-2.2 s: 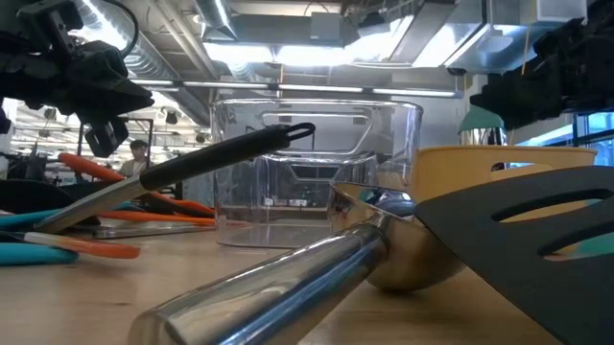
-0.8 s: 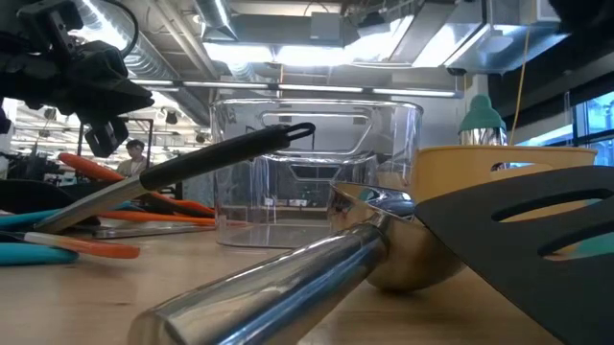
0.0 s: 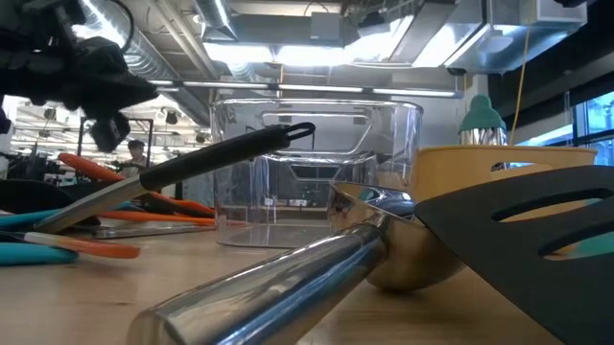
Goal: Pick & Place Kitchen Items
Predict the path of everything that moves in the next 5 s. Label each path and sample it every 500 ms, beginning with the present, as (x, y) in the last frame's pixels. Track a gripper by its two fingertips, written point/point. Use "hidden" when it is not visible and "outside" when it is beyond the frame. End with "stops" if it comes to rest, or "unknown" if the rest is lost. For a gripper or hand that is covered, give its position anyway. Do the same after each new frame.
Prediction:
left gripper: (157, 95)/(155, 87) (129, 0)/(136, 0) outside outside outside outside outside outside outside outside outside

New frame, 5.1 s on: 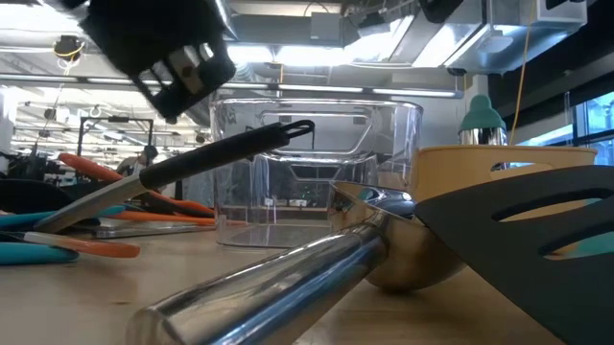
steel scoop: (321, 265) (321, 265) (321, 265) (318, 259) (311, 245) (314, 245) (297, 186) (295, 105) hidden hidden hidden
black slotted spatula: (539, 241) (539, 241) (539, 241) (538, 247) (535, 261) (535, 261) (533, 273) (530, 287) stops
left gripper: outside outside outside (336, 246)/(278, 235) (312, 339)/(264, 299) (297, 320)/(271, 303) (274, 246)/(253, 239) (269, 149)/(250, 151) outside outside outside

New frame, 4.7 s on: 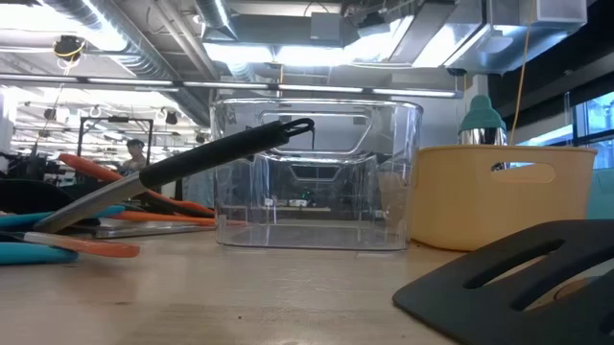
steel scoop: hidden hidden hidden hidden hidden hidden (369, 2) (398, 3) (419, 17) (464, 39) (528, 46)
right gripper: outside outside outside outside outside outside (407, 0)/(411, 6) (425, 0)/(430, 5) (447, 7)/(451, 12) (493, 14)/(496, 20) (545, 15)/(546, 21)

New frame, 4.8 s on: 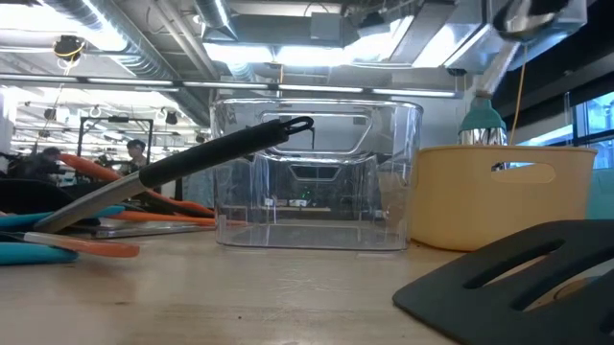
steel scoop: (515, 41) (547, 53) (579, 65) (582, 47) (610, 30) (608, 66) (607, 98) (606, 126) (606, 139) hidden hidden
right gripper: (535, 11)/(537, 16) (558, 22)/(558, 27) (581, 34)/(579, 38) (566, 38)/(565, 43) outside (612, 26)/(609, 32) (612, 57)/(609, 62) (611, 92)/(606, 97) (608, 113)/(602, 117) outside outside

